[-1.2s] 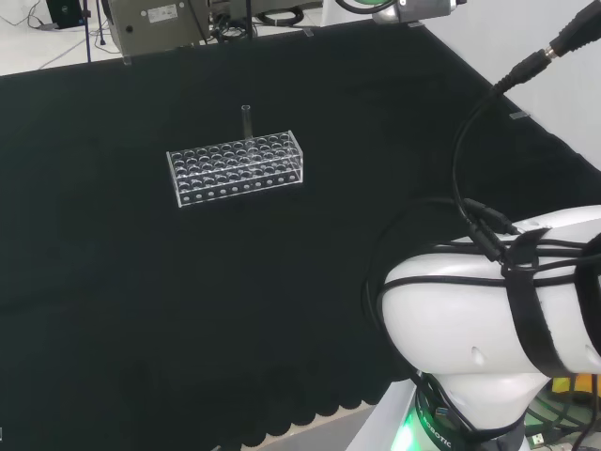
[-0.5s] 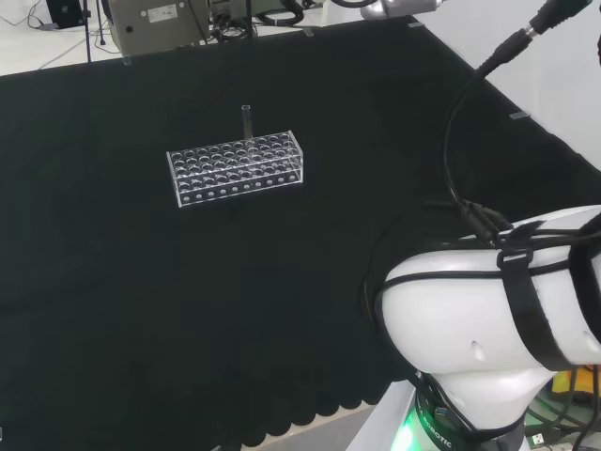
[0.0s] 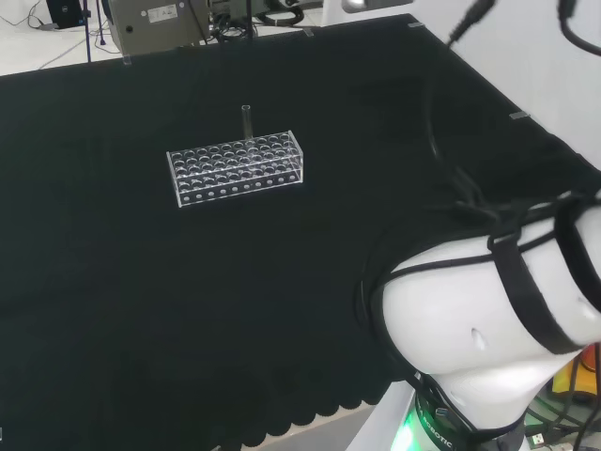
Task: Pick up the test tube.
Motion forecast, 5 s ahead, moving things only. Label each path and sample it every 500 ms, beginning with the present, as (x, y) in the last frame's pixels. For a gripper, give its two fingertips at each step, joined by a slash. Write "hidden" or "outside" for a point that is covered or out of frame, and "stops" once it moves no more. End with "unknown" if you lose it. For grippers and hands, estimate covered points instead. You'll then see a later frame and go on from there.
clear glass test tube: (248, 135) (248, 135) (248, 135) (248, 135) (248, 135) (248, 135) (248, 135) (249, 135) (250, 135) (248, 128) (245, 121)
robot gripper: outside outside (241, 38)/(232, 13) (244, 65)/(233, 36) (244, 89)/(235, 59) (243, 113)/(236, 82) (244, 127)/(238, 100) (246, 126)/(244, 113) (247, 126)/(246, 116) (245, 119)/(244, 109) (242, 111)/(241, 100)

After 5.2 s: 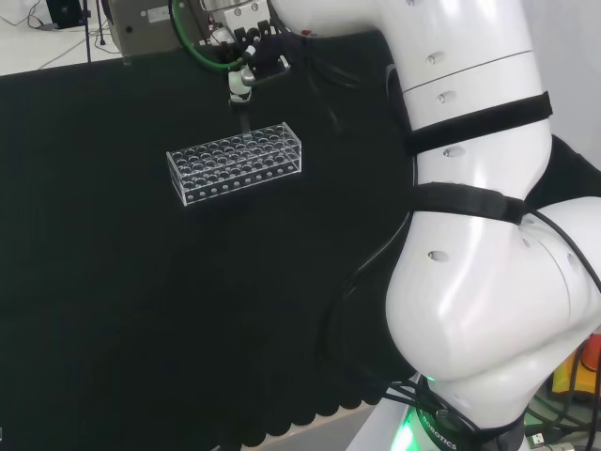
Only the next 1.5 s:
clear glass test tube: (244, 117) (245, 101) (243, 81) (240, 65)
robot gripper: (240, 107)/(239, 97) (242, 91)/(241, 81) (241, 71)/(241, 61) (239, 54)/(239, 45)

